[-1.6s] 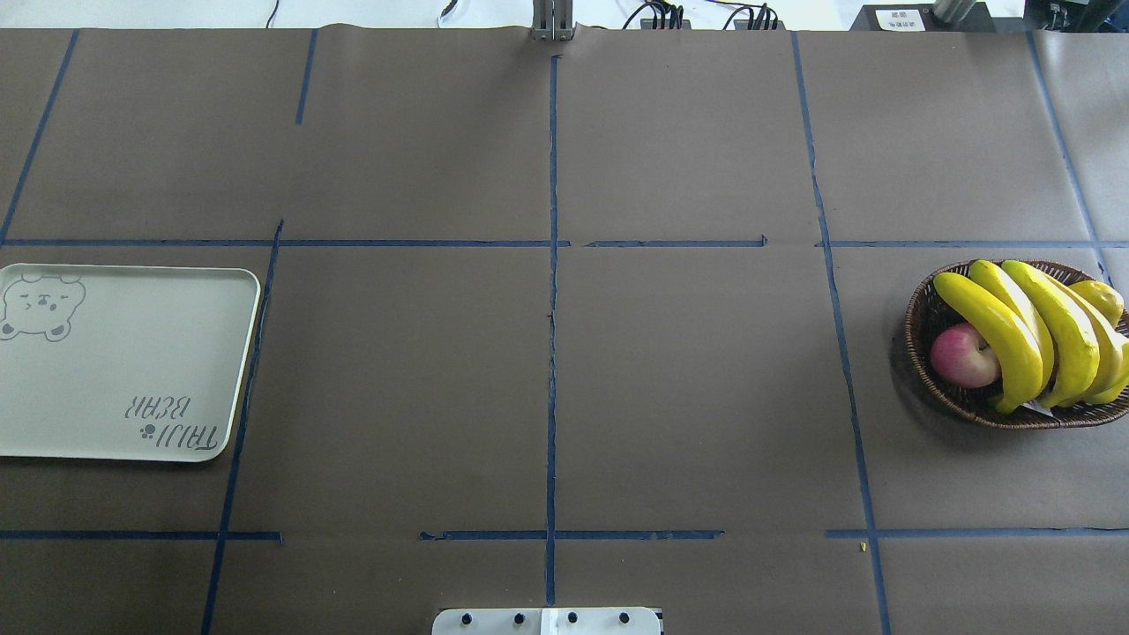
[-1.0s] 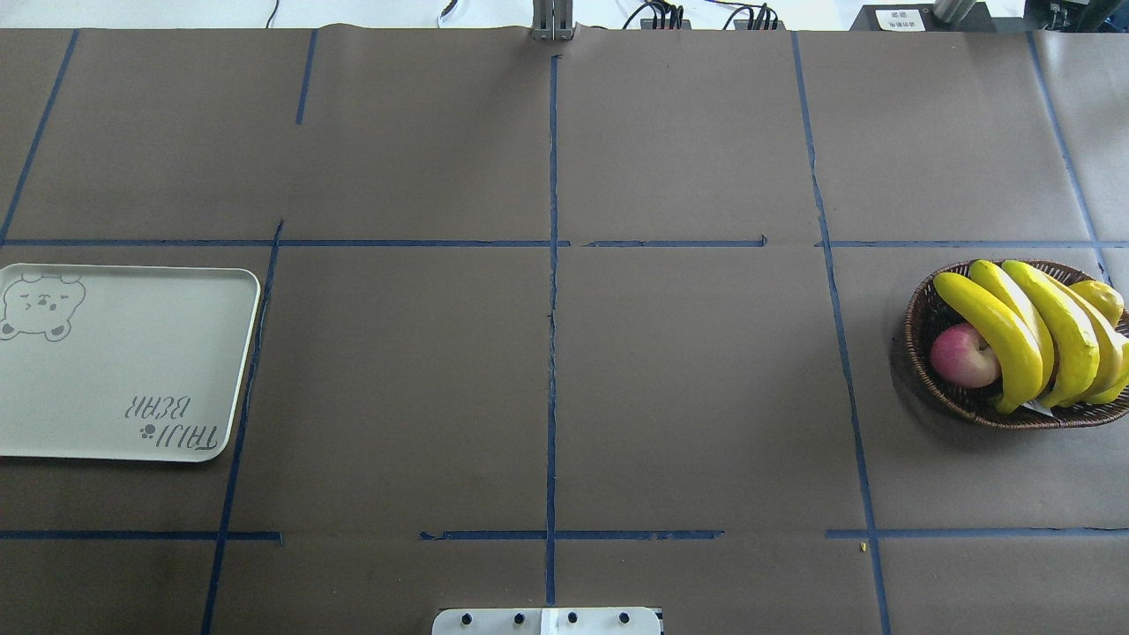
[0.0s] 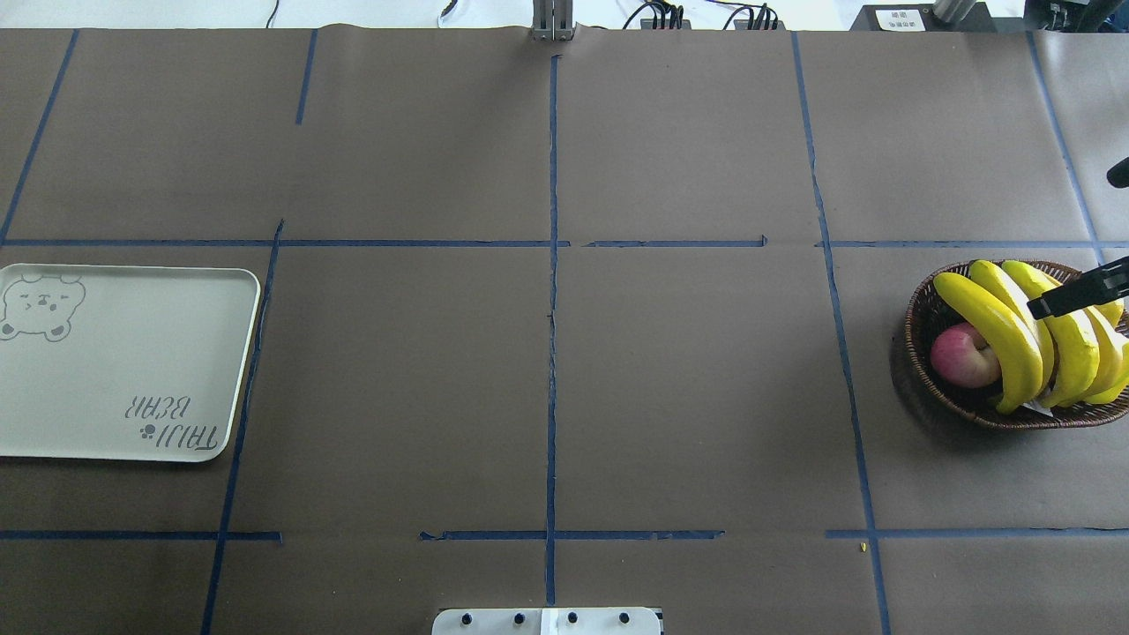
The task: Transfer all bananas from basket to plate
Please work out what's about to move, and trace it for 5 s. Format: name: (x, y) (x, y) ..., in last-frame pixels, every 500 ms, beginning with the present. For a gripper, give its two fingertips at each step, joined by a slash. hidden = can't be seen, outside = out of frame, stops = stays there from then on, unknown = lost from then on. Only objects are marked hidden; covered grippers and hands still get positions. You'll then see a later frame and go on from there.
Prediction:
yellow banana: (1000, 335) (995, 332) (989, 329) (983, 327) (979, 324) (980, 312) (958, 267) (870, 221) (738, 213) (655, 220) (587, 229)
yellow banana: (1023, 323) (1016, 323) (1010, 324) (1003, 324) stops
robot's left gripper: outside outside outside outside outside outside outside outside outside (4, 200)/(62, 192) (213, 227)/(272, 199)
robot's right gripper: (1035, 310)/(1094, 287) (999, 347)/(1061, 324) (990, 380)/(1050, 354) (990, 389)/(1043, 365) (998, 384)/(1022, 374) (1000, 374)/(1025, 364) (981, 335)/(1004, 326) (871, 284)/(894, 279) (731, 281)/(756, 280) (635, 296)/(663, 297) (568, 303)/(597, 305)

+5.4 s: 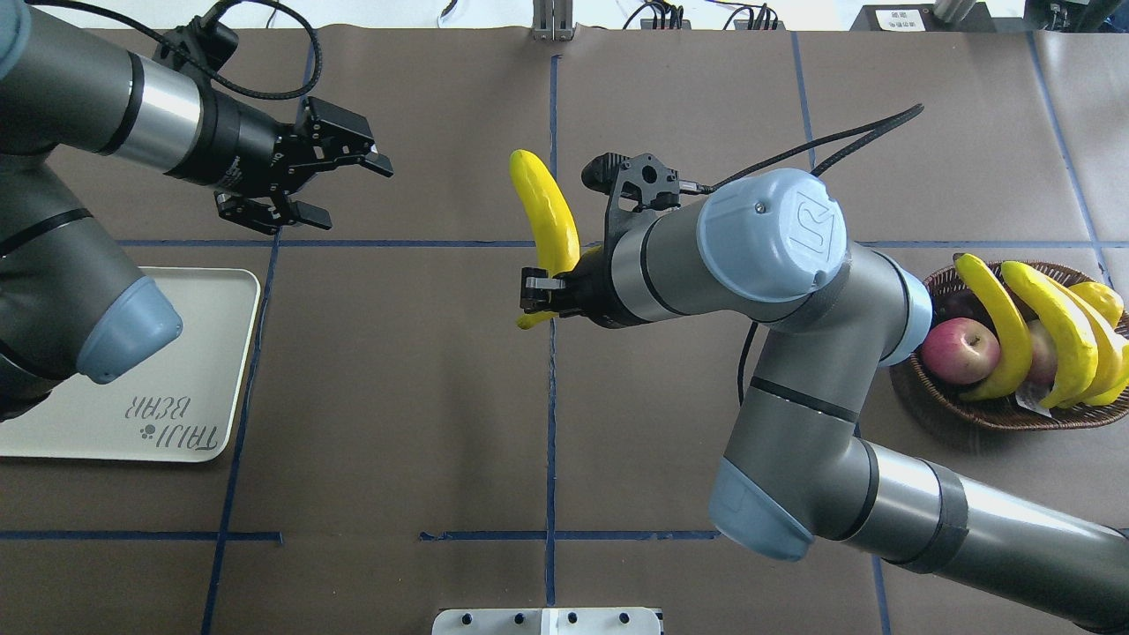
yellow banana: (549, 229) (510, 240) (499, 250) (492, 260) (486, 267) (484, 268) (482, 270) (421, 270) (307, 284) (173, 304) (61, 327)
robot's left gripper: (332, 220)/(388, 172) (402, 223)/(458, 169) (450, 249)/(507, 197) (460, 253)/(513, 205) (467, 250)/(510, 212) (480, 241)/(502, 222) (476, 240)/(498, 220) (429, 241)/(449, 222) (303, 232)/(322, 212) (168, 271)/(190, 255) (39, 299)/(64, 287)
robot's right gripper: (529, 304)/(558, 307) (488, 319)/(519, 322) (467, 320)/(499, 324) (462, 322)/(494, 325) (460, 328)/(492, 332) (461, 332)/(493, 335) (446, 328)/(519, 335) (465, 311)/(543, 320) (550, 284)/(621, 298) (623, 278)/(698, 285) (685, 271)/(764, 269)

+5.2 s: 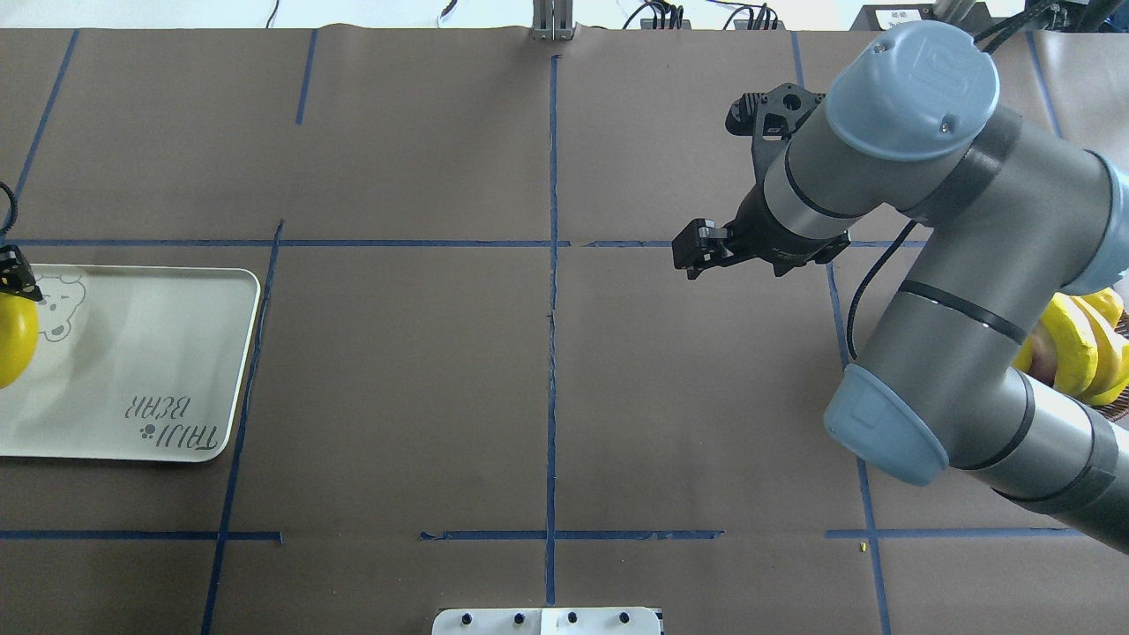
robot's left gripper: (8, 306)/(35, 295) (1, 312)/(27, 302) outside/(38, 293) outside/(25, 252) outside/(43, 223) outside/(53, 228) stops
robot's right gripper: (692, 271)/(771, 268) (695, 272)/(774, 269) (696, 273)/(774, 270) (746, 287)/(825, 279) (867, 300)/(942, 280) (976, 319)/(1048, 289) (1030, 339)/(1101, 310) (1052, 345)/(1124, 320) (1043, 361)/(1108, 339) (1047, 368)/(1109, 347) (1043, 373)/(1095, 354)

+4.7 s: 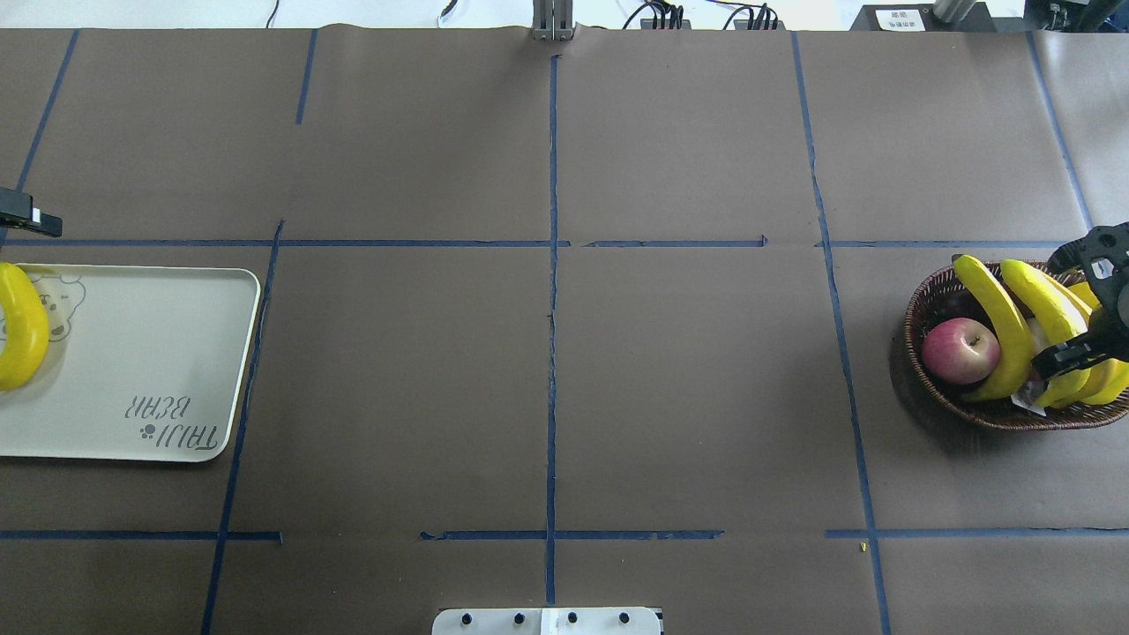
yellow banana: (1058, 326) (1048, 323) (1037, 326) (1035, 307) (990, 282) (857, 243) (705, 236) (591, 237) (506, 236) (461, 245) (447, 254)
robot's left gripper: outside/(56, 230) outside/(56, 231) outside/(57, 234) (0, 250)/(58, 235) (4, 248)/(61, 233) (41, 222)/(96, 206) (105, 179)/(157, 145) (220, 173)/(269, 121) (350, 186)/(394, 120) (420, 213)/(464, 147) (427, 228)/(471, 165)
robot's right gripper: (1046, 371)/(1106, 351) (1046, 372)/(1086, 357) (1048, 368)/(1078, 356) (1062, 359)/(1095, 347) (1009, 324)/(1042, 313) (865, 285)/(897, 277) (696, 287)/(727, 284) (572, 293)/(604, 297) (489, 287)/(522, 293) (440, 299)/(474, 304) (433, 304)/(468, 309)

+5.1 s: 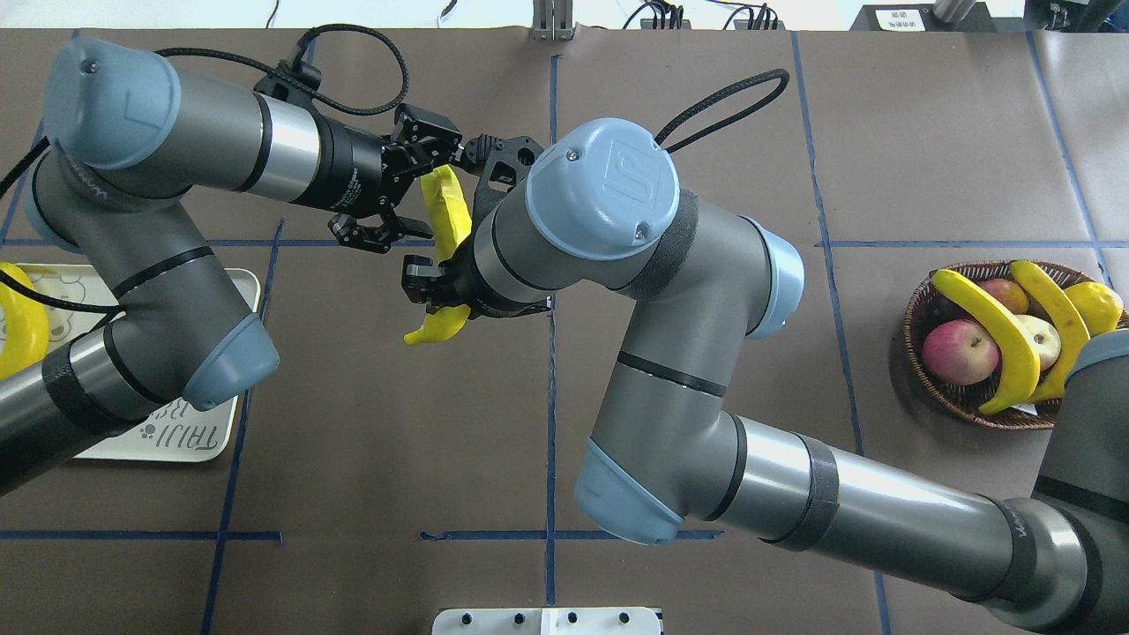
yellow banana: (446, 256) (448, 260) (456, 268) (427, 266) (329, 265) (194, 266) (98, 305) (67, 323) stops
robot's left gripper: (429, 230)/(472, 169) (449, 223)/(473, 189) (454, 225)/(472, 199) (430, 226)/(445, 205) (329, 204)/(343, 183) (182, 220)/(195, 199) (81, 265)/(99, 249) (53, 284)/(71, 270) (9, 273)/(52, 241) outside/(40, 181) (3, 216)/(49, 173)
robot's right gripper: (433, 304)/(468, 309) (433, 305)/(467, 310) (429, 303)/(474, 310) (425, 284)/(508, 298) (526, 253)/(603, 269) (635, 239)/(708, 244) (756, 235)/(827, 227) (844, 234)/(913, 217) (867, 235)/(936, 216) (963, 251)/(1027, 222) (1035, 290)/(1099, 261)

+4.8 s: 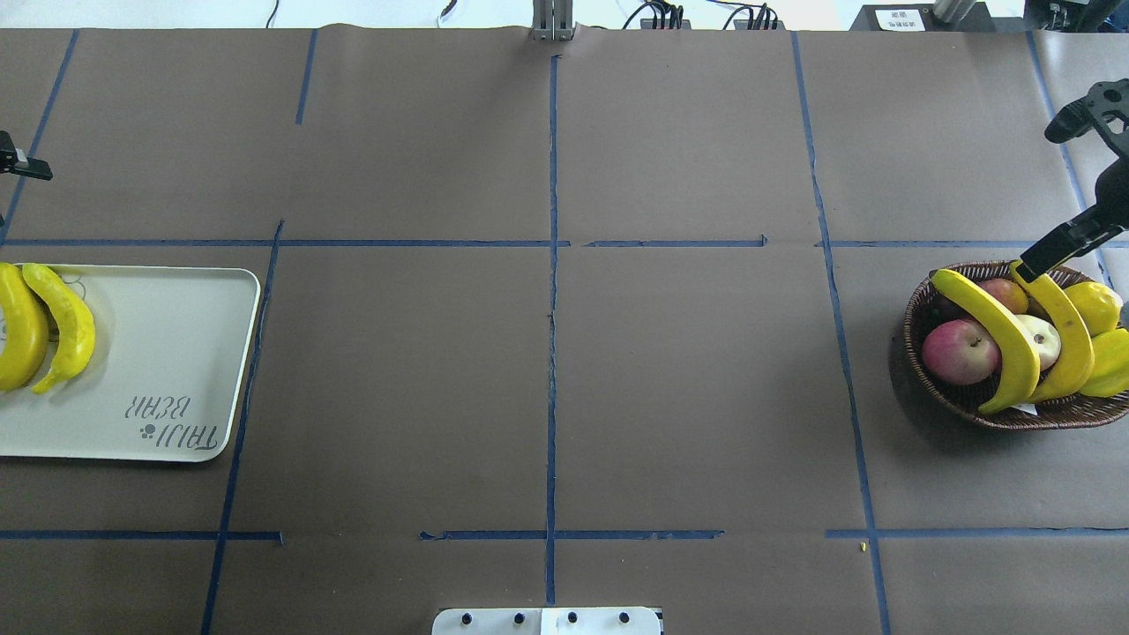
yellow banana: (1000, 339) (1000, 339) (1000, 338) (999, 335) (998, 331) (996, 327) (994, 322) (977, 301) (851, 261) (726, 230) (625, 235)
robot's left gripper: (1, 217)/(47, 174) (8, 219)/(53, 177) (19, 229)/(65, 188) (21, 233)/(67, 192) (22, 235)/(69, 194) (24, 236)/(71, 195) (22, 238)/(69, 197) (25, 242)/(71, 202) (94, 244)/(139, 211) (210, 234)/(253, 197) (323, 207)/(363, 156)
robot's right gripper: (1024, 275)/(1085, 244) (1004, 316)/(1068, 296) (981, 355)/(1045, 338) (980, 372)/(1039, 355) (992, 374)/(1043, 359) (999, 374)/(1042, 361) (1002, 367)/(1028, 359) (986, 351)/(1014, 342) (878, 302)/(905, 295) (716, 283)/(745, 282) (616, 292)/(647, 293)

